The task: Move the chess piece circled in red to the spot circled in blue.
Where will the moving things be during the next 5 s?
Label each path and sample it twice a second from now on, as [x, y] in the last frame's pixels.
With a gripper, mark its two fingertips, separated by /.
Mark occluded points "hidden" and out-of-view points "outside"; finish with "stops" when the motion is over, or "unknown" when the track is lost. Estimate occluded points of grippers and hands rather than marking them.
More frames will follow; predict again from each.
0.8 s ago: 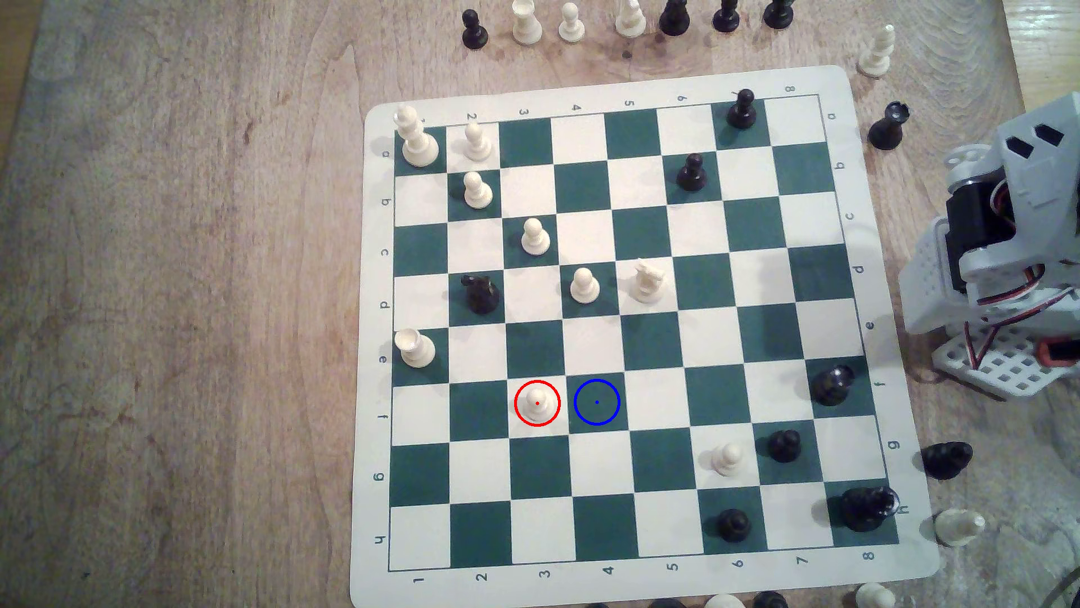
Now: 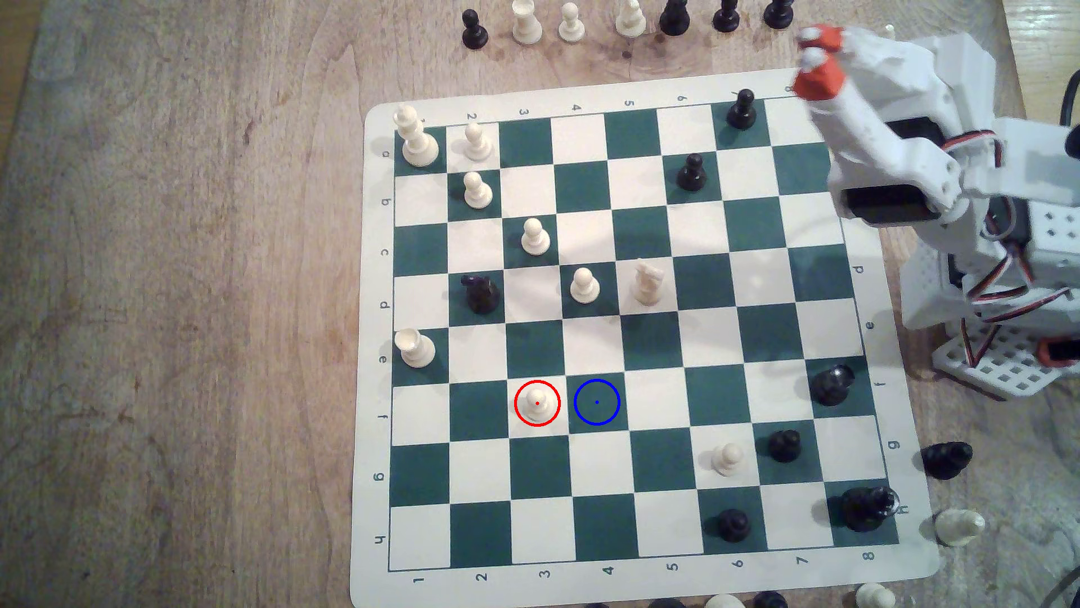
gripper: [777, 41]/[777, 42] [654, 116]/[654, 117] [610, 233]/[611, 237] [560, 303]/[559, 317] [537, 338]/[536, 373] [555, 366]/[555, 401] [543, 379]/[544, 414] [539, 389]/[540, 422] [538, 389]/[539, 410] [538, 389]/[539, 400] [540, 383]/[540, 394]

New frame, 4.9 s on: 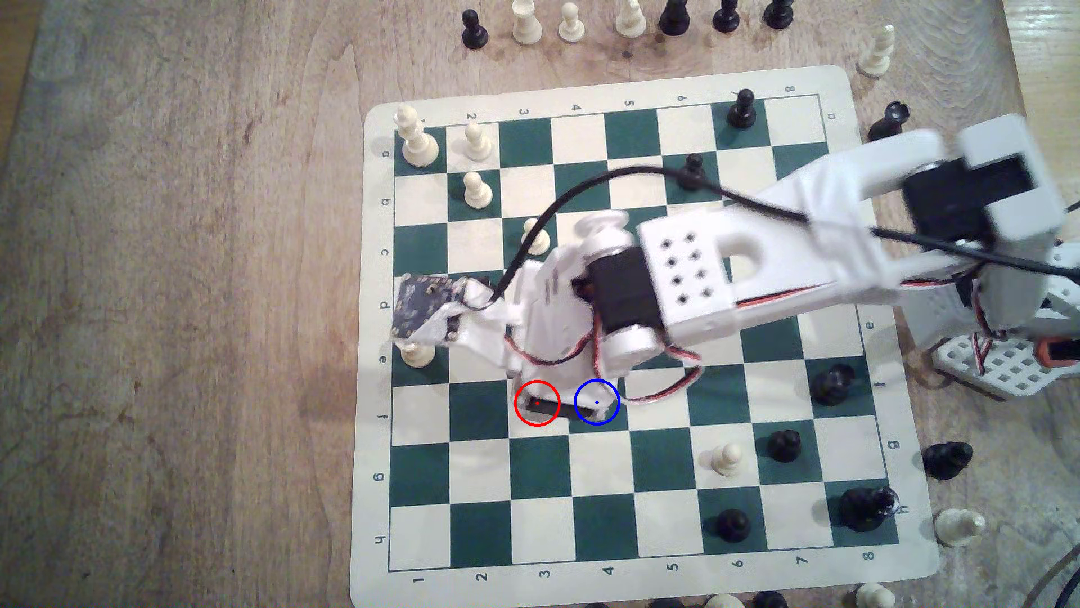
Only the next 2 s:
gripper: [533, 387]/[534, 398] [583, 390]/[584, 401] [587, 390]/[588, 401] [597, 393]/[598, 403] [594, 396]/[596, 407]

